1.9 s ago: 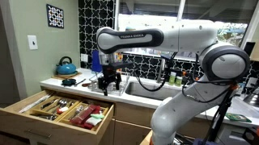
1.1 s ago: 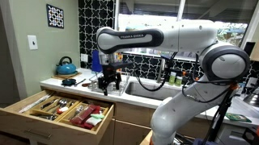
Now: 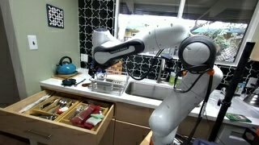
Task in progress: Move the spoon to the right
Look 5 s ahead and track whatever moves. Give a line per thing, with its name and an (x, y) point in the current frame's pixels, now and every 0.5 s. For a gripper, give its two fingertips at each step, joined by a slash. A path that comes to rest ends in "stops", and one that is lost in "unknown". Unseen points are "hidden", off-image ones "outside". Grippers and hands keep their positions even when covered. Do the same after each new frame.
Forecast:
gripper: (103, 72)/(94, 78) (103, 73)/(94, 78) (101, 73)/(94, 76) (98, 73)/(92, 76) (97, 74)/(93, 77) (95, 74)/(94, 76) (95, 74)/(94, 74) (95, 73)/(94, 73) (95, 72)/(94, 72) (98, 73)/(94, 76) (97, 75)/(95, 77)

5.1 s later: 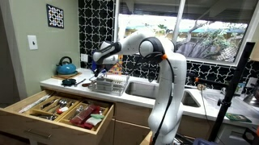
gripper: (97, 76)/(95, 77) (96, 76)/(95, 76) (95, 71)/(95, 71) (98, 71)/(95, 73) (99, 72)/(92, 75) (97, 75)/(92, 78) (96, 73)/(91, 77) (96, 74)/(92, 78) stops

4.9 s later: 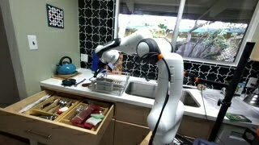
metal spoon: (97, 80) (96, 80) (96, 80) (96, 80) (96, 80) (96, 80) (96, 80) (96, 78) (96, 75) (95, 72) (97, 72)
gripper: (95, 77)/(94, 78) (94, 76)/(94, 76) (93, 74)/(93, 75) (94, 75)/(93, 77) (95, 76)/(94, 78) (97, 76)/(96, 78) (95, 76)/(95, 78) (94, 78)/(94, 79) (94, 77)/(94, 77) (92, 72)/(92, 72) (93, 68)/(93, 68)

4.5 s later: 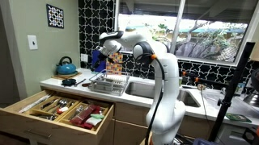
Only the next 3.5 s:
metal spoon: (95, 72) (97, 72) (100, 71) (102, 72) (105, 74) (107, 77) (107, 79) (108, 80)
gripper: (92, 71)/(92, 72) (93, 67)/(93, 68) (96, 67)/(96, 68) (100, 69)/(100, 69) (102, 71)/(103, 71) (103, 72)/(104, 73) (102, 72)/(105, 73) (102, 67)/(104, 69)

